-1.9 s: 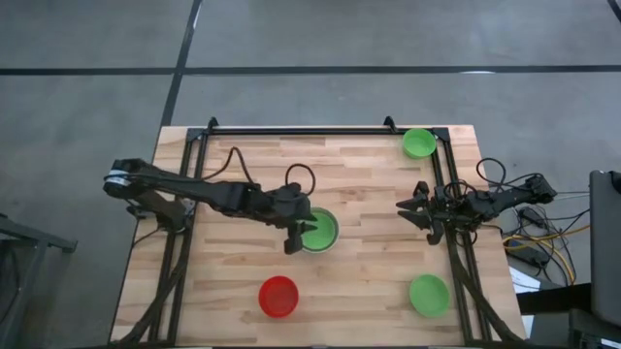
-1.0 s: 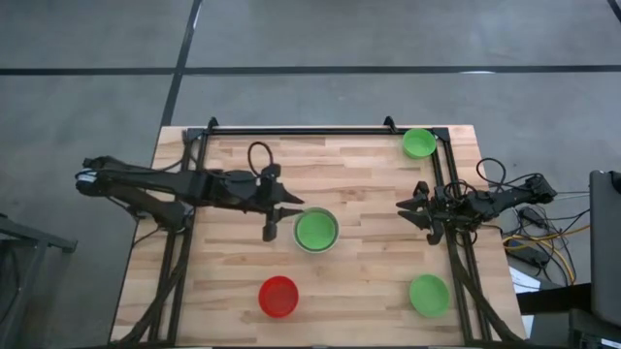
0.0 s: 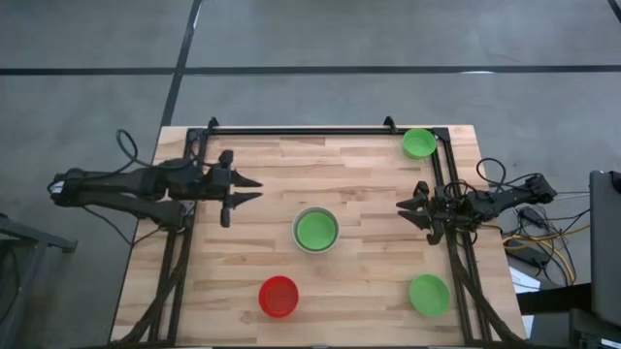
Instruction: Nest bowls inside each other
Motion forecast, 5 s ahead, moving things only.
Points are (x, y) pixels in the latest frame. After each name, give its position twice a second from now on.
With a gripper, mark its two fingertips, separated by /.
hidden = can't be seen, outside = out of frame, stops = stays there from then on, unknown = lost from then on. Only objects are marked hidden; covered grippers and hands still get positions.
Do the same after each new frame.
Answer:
robot's left gripper: (261, 184)/(261, 192) (256, 185)/(256, 193) (256, 185)/(256, 192) (256, 182)/(256, 190) (258, 189)/(259, 197) (258, 202)/(258, 209) stops

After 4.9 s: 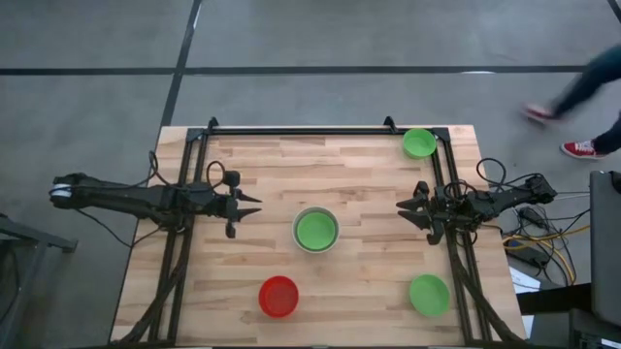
robot's right gripper: (398, 212)/(396, 205) (398, 212)/(396, 205) (400, 200)/(399, 194) (409, 179)/(410, 173) (398, 193)/(399, 188) (405, 215)/(405, 208) (414, 243)/(414, 235) (418, 266)/(417, 259) (424, 273)/(426, 268) (438, 281)/(442, 276) (443, 285)/(449, 280)

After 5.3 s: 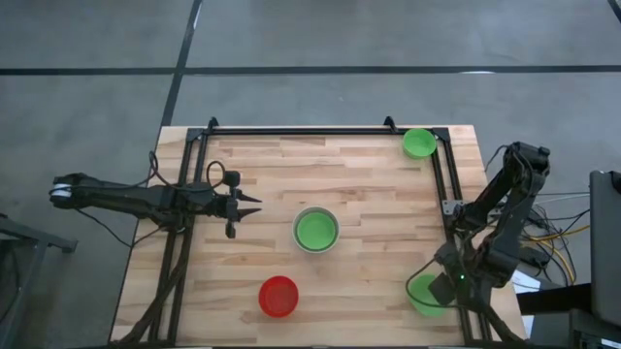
green bowl: (428, 295) (426, 296) (425, 296) (425, 297) (425, 297) (426, 297) (423, 296) (422, 285) (419, 272) (408, 258) (390, 239)
robot's right gripper: (441, 285)/(447, 280) (438, 289)/(444, 284) (438, 290)/(444, 285) (435, 293)/(440, 289) (437, 292)/(439, 291) (436, 291)/(436, 291) (429, 289)/(429, 289) (428, 276)/(428, 276) (429, 262)/(429, 262) (418, 244)/(418, 244) (403, 225)/(403, 225)

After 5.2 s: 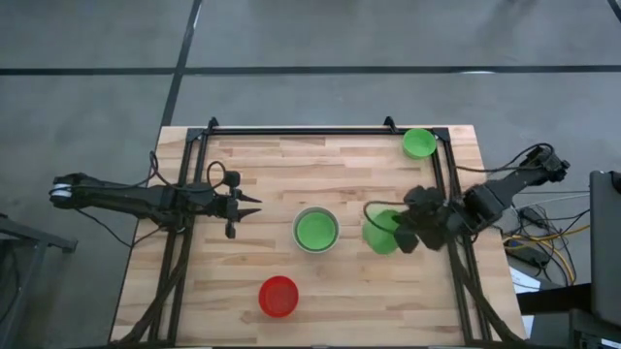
green bowl: (383, 232) (363, 217) (345, 211) (335, 215) (324, 219) (319, 224) (318, 228) stops
robot's right gripper: (393, 218)/(393, 218) (372, 206)/(372, 206) (354, 202)/(354, 202) (338, 204)/(338, 204) (330, 208)/(330, 208) (326, 213)/(326, 213) (327, 217)/(327, 217) (327, 226)/(327, 226) (326, 225)/(326, 225) (325, 227)/(328, 224) (323, 220)/(327, 217)

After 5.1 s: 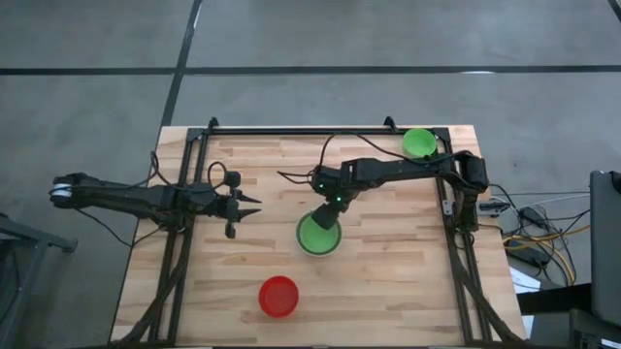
robot's right gripper: (324, 220)/(327, 216) (321, 211)/(325, 207) (330, 192)/(334, 187) (340, 189)/(343, 185) (345, 185)/(349, 181) (358, 175)/(362, 171) (371, 162)/(376, 160) (387, 152)/(393, 152) (406, 146)/(411, 148) stops

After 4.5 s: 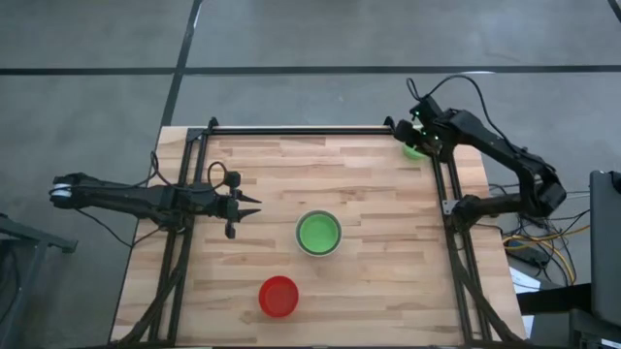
robot's right gripper: (407, 146)/(413, 149) (403, 146)/(408, 147) (406, 147)/(410, 147) (404, 143)/(412, 144) (402, 148)/(408, 149) (403, 153)/(408, 154) (402, 153)/(407, 153) (404, 146)/(409, 146) (400, 144)/(404, 144) (396, 145)/(401, 145) (394, 146)/(399, 146)

